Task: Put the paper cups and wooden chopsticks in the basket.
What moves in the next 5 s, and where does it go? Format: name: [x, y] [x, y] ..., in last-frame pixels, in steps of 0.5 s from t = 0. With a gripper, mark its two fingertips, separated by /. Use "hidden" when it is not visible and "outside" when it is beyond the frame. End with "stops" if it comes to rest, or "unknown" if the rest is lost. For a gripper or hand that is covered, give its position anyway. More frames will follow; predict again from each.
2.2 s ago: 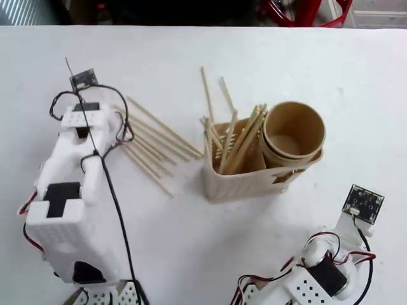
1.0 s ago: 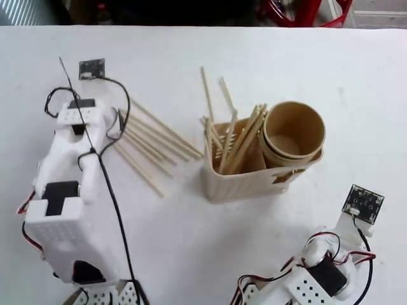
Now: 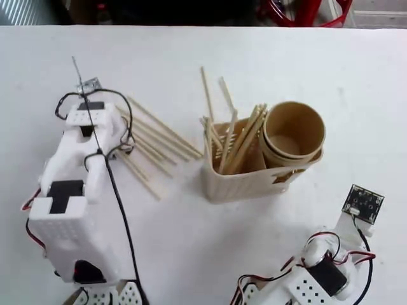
wooden chopstick: [127, 161] [125, 145] [122, 131] [114, 117] [133, 78] [224, 64] [281, 66] [284, 67] hidden [218, 144] [218, 144]
wooden chopstick: [114, 144] [120, 133] [123, 122] [115, 112] [131, 84] [215, 85] [269, 89] [270, 95] hidden [217, 145] [217, 145]
wooden chopstick: [156, 132] [162, 127] [167, 123] stops
wooden chopstick: [149, 132] [157, 128] [164, 125] stops
wooden chopstick: [137, 134] [147, 128] [156, 124] stops
wooden chopstick: [135, 144] [145, 140] [153, 137] stops
wooden chopstick: [125, 130] [139, 123] [150, 117] stops
left gripper: [111, 151]/[126, 144] [116, 141]/[126, 139] [118, 131]/[124, 133] [111, 117]/[117, 119] [126, 93]/[134, 96] [212, 85]/[222, 92] [263, 90]/[274, 98] [257, 89]/[270, 98] [213, 79]/[224, 83] [101, 83]/[117, 82] [133, 108]/[151, 109]

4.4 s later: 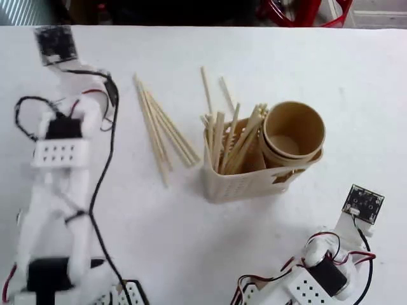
wooden chopstick: [164, 125] [164, 125] [161, 126] [152, 125] [143, 118] [133, 112] [162, 99] [217, 81] [255, 77] [242, 118] [233, 142]
wooden chopstick: [156, 124] [156, 124] [155, 125] [152, 126] [149, 128] [147, 129] stops
wooden chopstick: [153, 139] [153, 139] [151, 139] [148, 141] [146, 141] stops
wooden chopstick: [149, 118] [149, 118] [148, 118] [144, 119] [142, 120] [140, 122] stops
left gripper: [94, 78]/[110, 76] [127, 103]/[144, 103] [145, 121]/[163, 122] [141, 124]/[156, 124] [136, 116]/[147, 117] [130, 109]/[137, 110] [160, 96]/[166, 98] [214, 79]/[221, 82] [241, 68]/[248, 72] [176, 61]/[183, 63] [128, 82]/[139, 82]

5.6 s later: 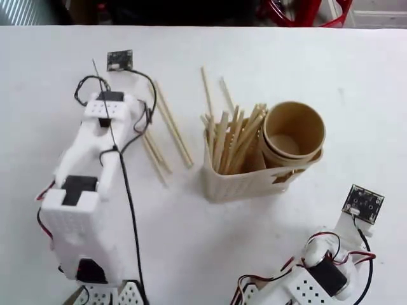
wooden chopstick: [143, 141] [143, 141] [144, 142] [141, 144] [138, 147] [133, 140] hidden [109, 135] stops
wooden chopstick: [139, 123] [139, 123] [140, 123] [135, 123] [135, 126] [131, 120] [142, 121] [144, 116] [141, 107] stops
left gripper: [128, 122]/[144, 120] [130, 129]/[144, 127] [131, 125]/[145, 121] [128, 128]/[141, 125] [131, 128]/[139, 126] [127, 114]/[133, 113] [143, 75]/[148, 75] [149, 61]/[154, 62] [117, 94]/[124, 97] [117, 102]/[125, 111] [132, 104]/[139, 113]

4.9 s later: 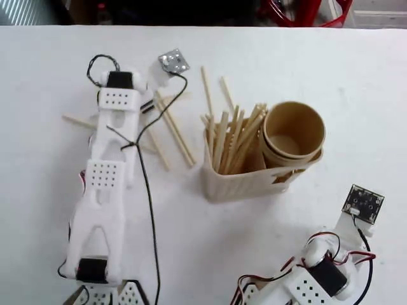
wooden chopstick: [147, 129] [147, 129] [147, 129] [147, 129] [147, 129] [147, 129] [147, 129] [147, 129] [147, 129] [155, 121] [155, 121]
wooden chopstick: [109, 135] [103, 145] [103, 145] [103, 145] [103, 145] [103, 145] [103, 145] [103, 145] [100, 140] [97, 124] [98, 123]
wooden chopstick: [141, 105] [130, 109] [119, 93] [95, 119] [100, 134] [100, 137] [100, 137] [99, 134] [94, 112] stops
left gripper: [132, 104]/[140, 113] [130, 107]/[134, 112] [121, 86]/[125, 91] [97, 115]/[99, 121] [97, 130]/[99, 137] [97, 132]/[100, 144] [99, 130]/[103, 148] [104, 130]/[107, 149] [102, 114]/[107, 143] [100, 109]/[104, 123] [101, 108]/[106, 123]

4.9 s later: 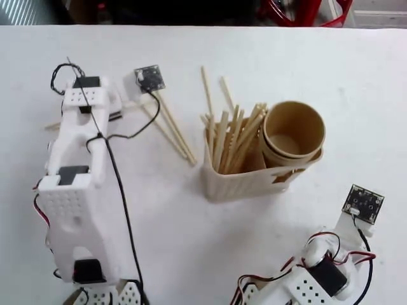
wooden chopstick: [97, 123] [104, 121] [102, 122] [100, 123] hidden hidden hidden [127, 122] stops
wooden chopstick: [94, 112] [94, 112] [93, 116] [89, 114] [76, 86] [150, 89] [223, 92] [282, 95] hidden hidden hidden
left gripper: [100, 108]/[105, 123] [104, 107]/[109, 122] [104, 111]/[108, 121] [101, 107]/[104, 114] [83, 76]/[87, 81] [159, 74]/[165, 80] [235, 72]/[242, 79] [290, 72]/[299, 79] [257, 77]/[269, 85] [215, 90]/[228, 93] [170, 106]/[184, 103]

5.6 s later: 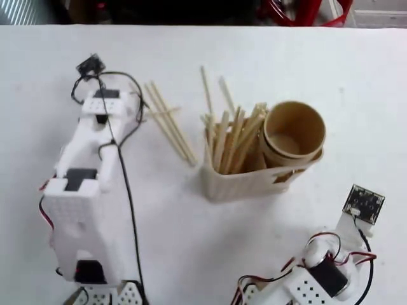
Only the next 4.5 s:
wooden chopstick: [129, 121] [127, 119] [124, 118] [128, 94] [150, 69] [208, 64] [255, 79] [255, 118] [256, 156] [256, 171]
left gripper: [117, 125]/[132, 114] [119, 122]/[129, 115] [121, 119]/[127, 115] [125, 106]/[131, 105] [146, 81]/[154, 82] [204, 66]/[212, 69] [245, 74]/[253, 78] [218, 75]/[228, 80] [191, 76]/[203, 82] [135, 75]/[148, 77]

